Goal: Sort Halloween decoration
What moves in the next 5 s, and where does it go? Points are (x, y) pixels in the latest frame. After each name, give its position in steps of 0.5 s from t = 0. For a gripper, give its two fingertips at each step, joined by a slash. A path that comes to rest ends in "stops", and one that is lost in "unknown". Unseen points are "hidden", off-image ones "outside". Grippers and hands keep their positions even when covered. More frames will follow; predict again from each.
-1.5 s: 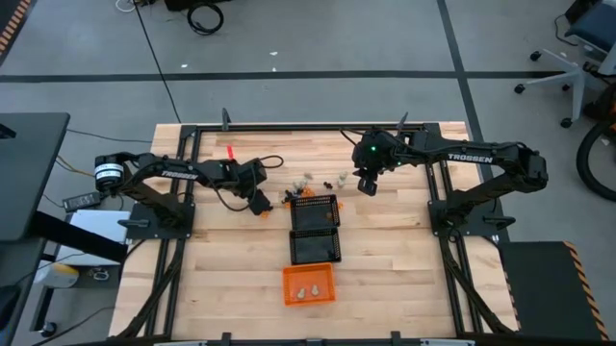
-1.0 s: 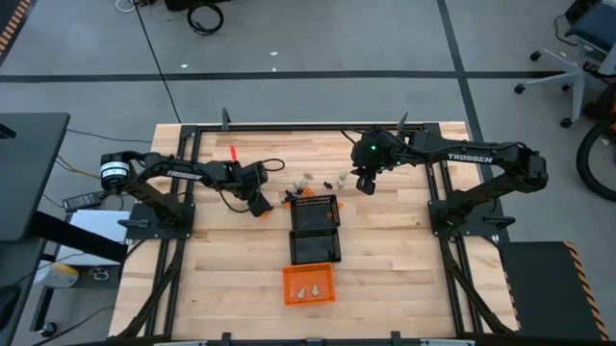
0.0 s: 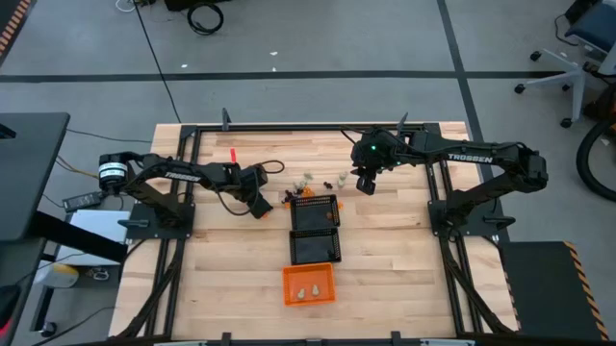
small orange pumpkin: (265, 213) hidden hidden hidden hidden hidden (319, 221) (326, 222) stops
robot's left gripper: (259, 197)/(261, 201) (272, 199)/(275, 202) (289, 211)/(292, 214) (299, 209)/(301, 212) (310, 212)/(313, 214) (308, 215)/(312, 218) (307, 216)/(313, 222) (282, 207)/(288, 214) (272, 203)/(277, 210) (263, 214)/(268, 221) (258, 213)/(264, 220)

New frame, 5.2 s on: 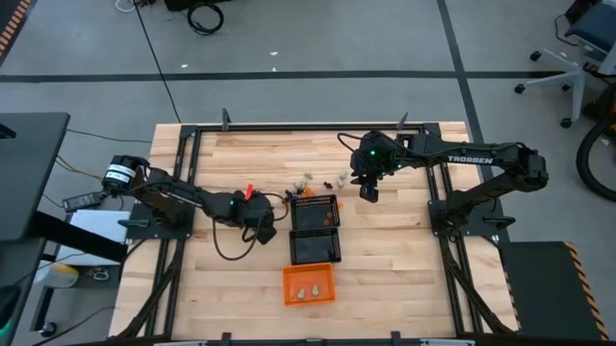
robot's left gripper: (260, 213)/(265, 220) (262, 216)/(268, 222) (264, 210)/(268, 216) (261, 211)/(265, 217) (262, 211)/(266, 222) (263, 211)/(268, 220) (265, 217)/(268, 221) (270, 220)/(272, 223) (277, 215)/(280, 219) stops

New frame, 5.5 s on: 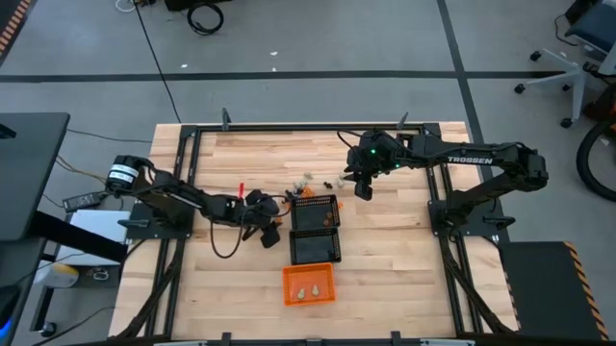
small white ghost: (344, 177) (344, 177) (344, 177) (344, 177) (344, 177) (344, 177) (344, 177) (344, 177) (343, 177) (343, 179) (343, 193)
robot's right gripper: (344, 179)/(344, 173) (344, 179)/(345, 173) (344, 179)/(344, 173) (344, 179)/(345, 173) (344, 177)/(345, 171) (344, 171)/(345, 165) (344, 178)/(345, 168) (343, 182)/(342, 173) (342, 181)/(341, 177) (342, 179)/(342, 175) (343, 197)/(342, 193)

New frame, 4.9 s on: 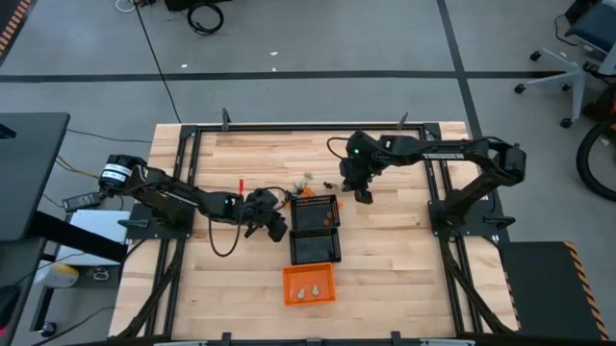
small white ghost: (343, 185) (343, 223) (327, 262) (321, 275) (319, 283) stops
robot's left gripper: (282, 215)/(286, 219) (290, 224)/(294, 225) (282, 246)/(285, 248) (270, 259)/(272, 263) (269, 258)/(271, 263) (274, 246)/(277, 251) (277, 235)/(280, 239) (281, 222)/(285, 225) (281, 222)/(285, 223) (281, 221)/(285, 223) (286, 223)/(289, 225)
robot's right gripper: (342, 192)/(342, 188) (345, 231)/(343, 227) (330, 268)/(328, 264) (314, 280)/(313, 275) (315, 271)/(315, 262) (324, 207)/(326, 198) (345, 183)/(345, 175) (338, 185)/(337, 174) (337, 190)/(336, 180) stops

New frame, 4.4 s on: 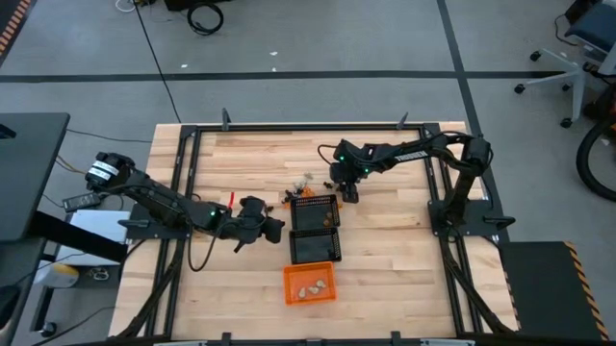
small white ghost: (337, 186) hidden hidden hidden hidden hidden hidden hidden hidden (321, 266) (320, 270)
robot's left gripper: (281, 222)/(285, 223) (284, 222)/(288, 224) (286, 223)/(289, 225) (284, 223)/(288, 225) (284, 220)/(288, 222) (284, 227)/(287, 229) (283, 227)/(286, 229) (281, 224)/(285, 227) (272, 212)/(276, 215) (272, 216)/(275, 220) (274, 222)/(277, 227)
robot's right gripper: (336, 190)/(336, 181) (334, 188)/(334, 182) (335, 187)/(335, 185) (338, 183)/(338, 183) (335, 194)/(335, 185) (338, 195)/(337, 187) (340, 193)/(339, 189) (342, 191)/(341, 187) (326, 209)/(327, 204) (313, 263)/(312, 258) (319, 274)/(318, 269)

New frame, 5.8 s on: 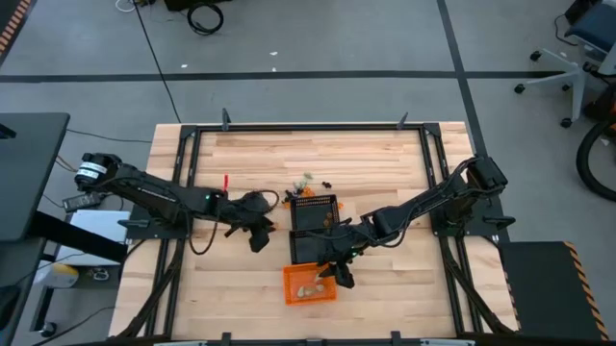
small orange pumpkin: (275, 227) (275, 227) (274, 226) (275, 228) (275, 228) (274, 227) hidden hidden hidden hidden (312, 219)
robot's left gripper: (274, 224)/(276, 229) (273, 221)/(274, 228) (275, 217)/(277, 229) (277, 221)/(280, 232) (277, 226)/(279, 231) (277, 225)/(278, 230) (285, 220)/(286, 225) (296, 214)/(297, 219) (306, 206)/(307, 211) (307, 206)/(310, 215) (294, 187)/(297, 197)
robot's right gripper: (319, 276)/(318, 266) (312, 259)/(312, 250) (316, 232)/(317, 223) (321, 208)/(322, 199) (325, 202)/(326, 193) (329, 193)/(331, 185) (336, 183)/(339, 175) (335, 182)/(338, 174) (334, 180)/(338, 172) (332, 176)/(336, 169) (333, 171)/(337, 163)

